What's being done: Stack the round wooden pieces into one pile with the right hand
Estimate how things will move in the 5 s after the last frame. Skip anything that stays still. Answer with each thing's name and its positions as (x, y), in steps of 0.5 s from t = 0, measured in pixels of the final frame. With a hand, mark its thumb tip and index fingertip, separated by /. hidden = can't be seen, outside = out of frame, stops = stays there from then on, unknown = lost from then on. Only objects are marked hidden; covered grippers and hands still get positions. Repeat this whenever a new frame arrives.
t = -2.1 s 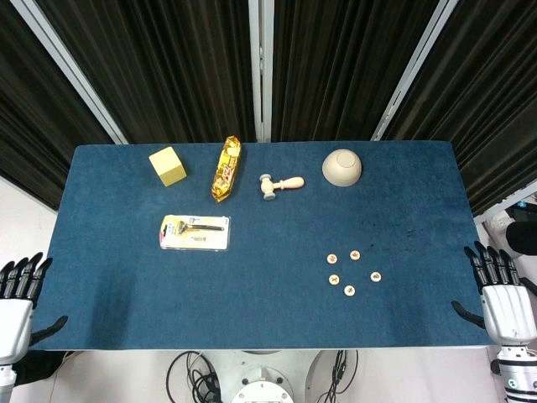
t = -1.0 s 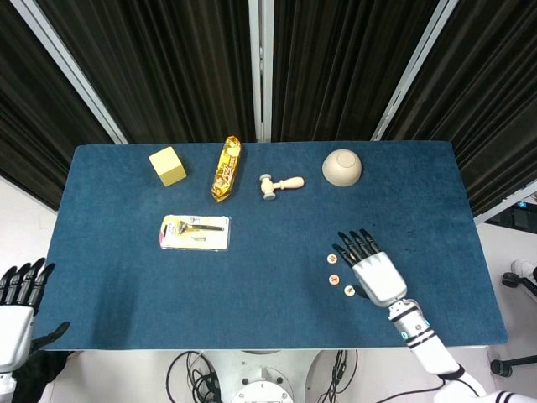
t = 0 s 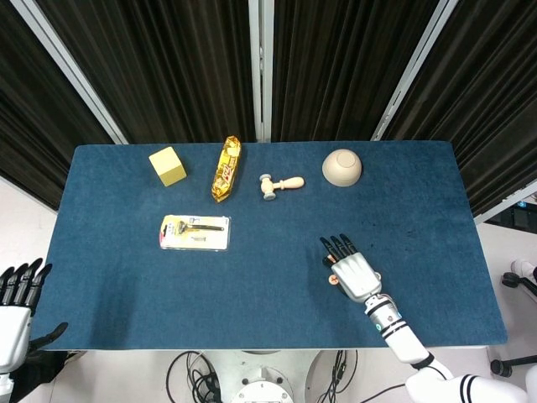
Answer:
round wooden chess piece: (334, 280) (332, 279) (336, 280) (348, 284) (354, 292) stops
right robot hand: (337, 283)/(324, 261) (334, 283)/(326, 269) (337, 284)/(330, 272) (350, 289)/(342, 276) (356, 296)/(348, 283) (356, 295)/(347, 280) (370, 291)/(358, 268) (385, 288)/(375, 261) (379, 285)/(372, 266) (377, 282)/(373, 269) (376, 280)/(372, 268)

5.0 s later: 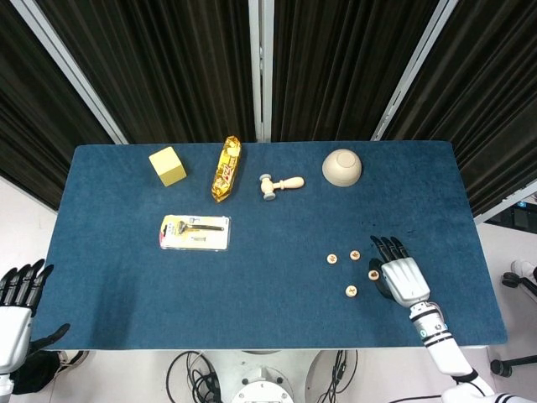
round wooden chess piece: (373, 275) (357, 288) (352, 290) stops
round wooden chess piece: (332, 259) (332, 259) (332, 259) (332, 259) (332, 259) (332, 259) (332, 259) (331, 257) (331, 257) (331, 255) (347, 273)
right robot hand: (376, 280)/(372, 268) (359, 293)/(352, 280) (356, 296)/(348, 283) (356, 296)/(348, 283) (357, 286)/(348, 271) (342, 265)/(334, 249) (334, 264)/(326, 249) (335, 262)/(327, 249) (334, 262)/(327, 249) (334, 260)/(328, 248) (350, 278)/(343, 266)

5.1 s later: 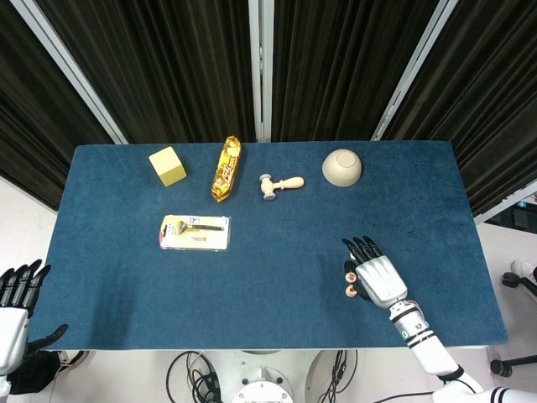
round wooden chess piece: (351, 277) (354, 287) stops
round wooden chess piece: (355, 255) (355, 255) (355, 255) (355, 255) (355, 255) (355, 255) (355, 255) (356, 255) (359, 259) (361, 282) (356, 287)
right robot hand: (353, 282)/(347, 270) (357, 293)/(350, 280) (357, 294)/(350, 282) (361, 287)/(352, 271) (366, 274)/(356, 253) (363, 263)/(355, 244) (357, 261)/(352, 249) (358, 261)/(353, 249) (362, 264)/(357, 252) (364, 287)/(357, 275) (360, 293)/(352, 280)

